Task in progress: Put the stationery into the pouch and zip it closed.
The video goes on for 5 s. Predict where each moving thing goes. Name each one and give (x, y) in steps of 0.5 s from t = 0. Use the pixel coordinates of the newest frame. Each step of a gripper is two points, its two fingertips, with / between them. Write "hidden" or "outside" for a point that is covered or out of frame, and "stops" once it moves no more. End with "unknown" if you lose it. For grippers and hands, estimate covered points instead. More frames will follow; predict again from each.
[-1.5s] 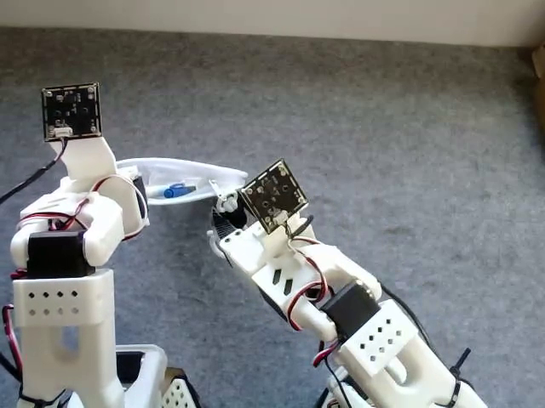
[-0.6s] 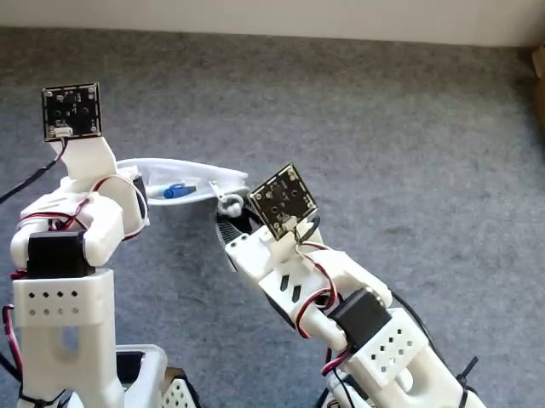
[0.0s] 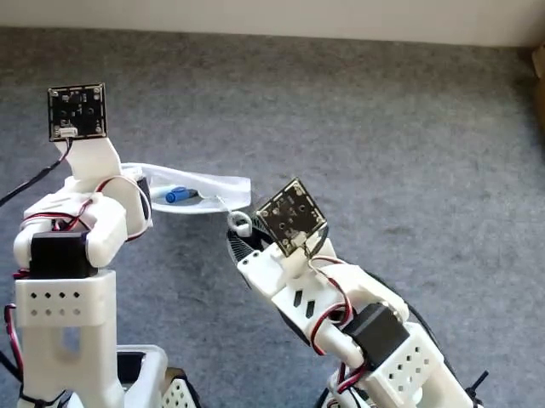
translucent white zipper pouch: (175, 190) (173, 188) (172, 186) (172, 185) (187, 189) (225, 191) (264, 185) (304, 178) (332, 185) (342, 199) (346, 194)
left gripper: (115, 192)/(134, 195) (114, 192)/(133, 194) (113, 191)/(132, 194) (113, 191)/(132, 194) (129, 188)/(155, 195) (171, 176)/(208, 193) (220, 158)/(261, 184) (268, 141)/(313, 174) (275, 136)/(319, 172) (233, 164)/(270, 199) (234, 189)/(265, 231)
right gripper: (228, 231)/(240, 223) (222, 223)/(237, 212) (216, 214)/(233, 202) (215, 215)/(232, 204) (228, 236)/(242, 227) (249, 260)/(261, 252) (259, 260)/(273, 252) (269, 260)/(284, 251) (276, 260)/(292, 251) (285, 253)/(304, 245) (299, 242)/(322, 235)

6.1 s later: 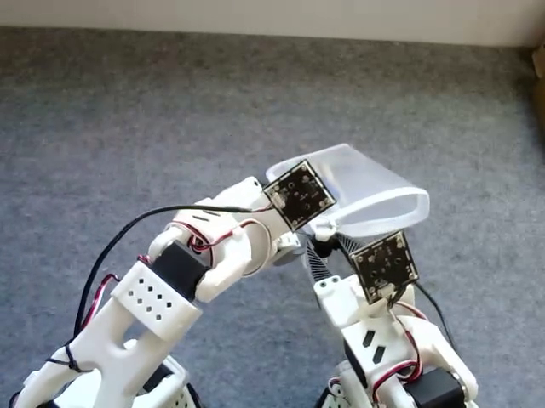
translucent white zipper pouch: (347, 192) (349, 185) (344, 178) (324, 188) (315, 194) (316, 193) (318, 193) (316, 193) (303, 198) (290, 203) (272, 211)
left gripper: (296, 187)/(319, 235) (315, 197)/(328, 227) (317, 201)/(324, 216) (286, 207)/(295, 225) (272, 212)/(287, 234) (283, 210)/(297, 231) (294, 208)/(307, 228) (300, 207)/(312, 227) (285, 213)/(295, 229) (270, 220)/(279, 232) (250, 229)/(259, 241)
right gripper: (308, 241)/(331, 234) (316, 244)/(339, 236) (331, 236)/(352, 229) (338, 219)/(359, 214) (341, 218)/(360, 213) (340, 218)/(360, 213) (340, 218)/(360, 213) (342, 215)/(363, 211) (355, 201)/(377, 196) (368, 187)/(391, 182) (376, 183)/(399, 178)

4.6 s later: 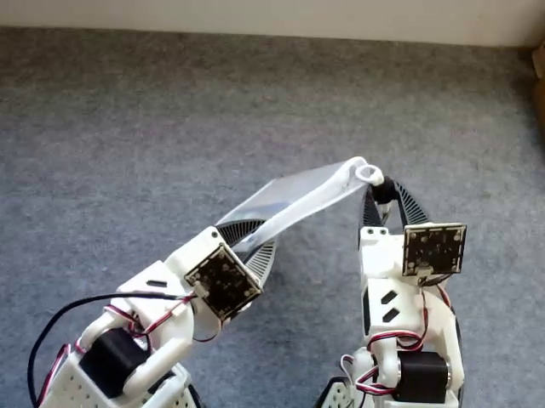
translucent white zipper pouch: (288, 204) (271, 211) (263, 212) (259, 209) (235, 186) (170, 156) (180, 166) (195, 191) (210, 223) (227, 258) (227, 258)
left gripper: (267, 221)/(276, 233) (247, 229)/(257, 241) (238, 228)/(248, 241) (233, 223)/(243, 236) (212, 204)/(225, 215) (156, 172)/(171, 181) (178, 176)/(193, 190) (211, 190)/(235, 207) (200, 201)/(226, 216) (180, 212)/(204, 223) (174, 228)/(195, 237)
right gripper: (370, 184)/(393, 179) (374, 183)/(397, 178) (368, 184)/(393, 179) (371, 191)/(399, 188) (386, 218)/(423, 221) (386, 216)/(423, 221) (386, 216)/(423, 221) (386, 216)/(423, 221) (386, 217)/(421, 220) (386, 218)/(419, 218) (381, 241)/(406, 241)

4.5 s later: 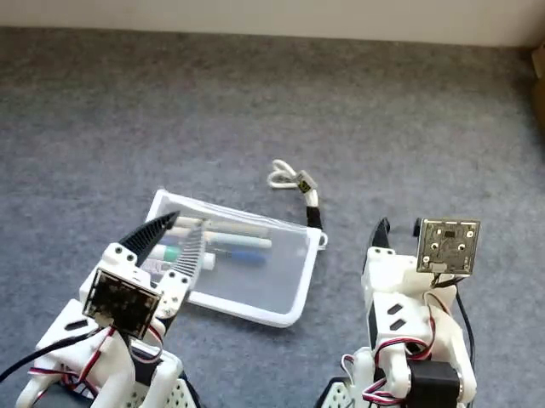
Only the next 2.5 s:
left gripper: (180, 212)/(204, 223) (174, 228)/(195, 237) (169, 245)/(187, 251) (168, 253)/(185, 258) (171, 254)/(186, 259) (173, 256)/(187, 261)
right gripper: (386, 218)/(419, 218) (381, 241)/(406, 241) (377, 264)/(393, 264) (374, 273)/(388, 273) stops

